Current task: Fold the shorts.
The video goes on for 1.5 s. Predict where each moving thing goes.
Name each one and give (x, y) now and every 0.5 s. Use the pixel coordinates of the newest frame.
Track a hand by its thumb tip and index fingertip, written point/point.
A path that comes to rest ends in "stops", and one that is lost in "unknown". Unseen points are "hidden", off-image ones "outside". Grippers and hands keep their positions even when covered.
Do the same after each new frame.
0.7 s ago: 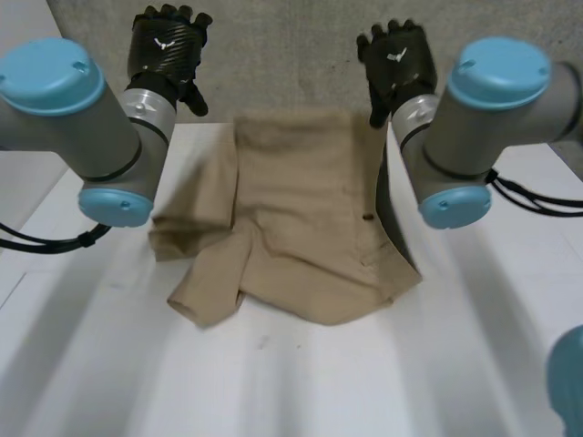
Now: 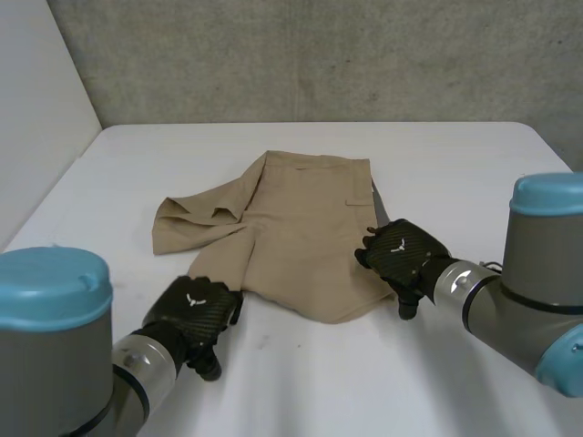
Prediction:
tan shorts: (287, 235) (284, 230) (284, 221) (281, 212)
left robot hand: (212, 376)/(237, 297) (204, 321)/(222, 256) (202, 253)/(217, 216) (187, 191)/(195, 168)
right robot hand: (406, 315)/(360, 256) (402, 286)/(369, 247) (411, 254)/(385, 221) (428, 198)/(413, 178)

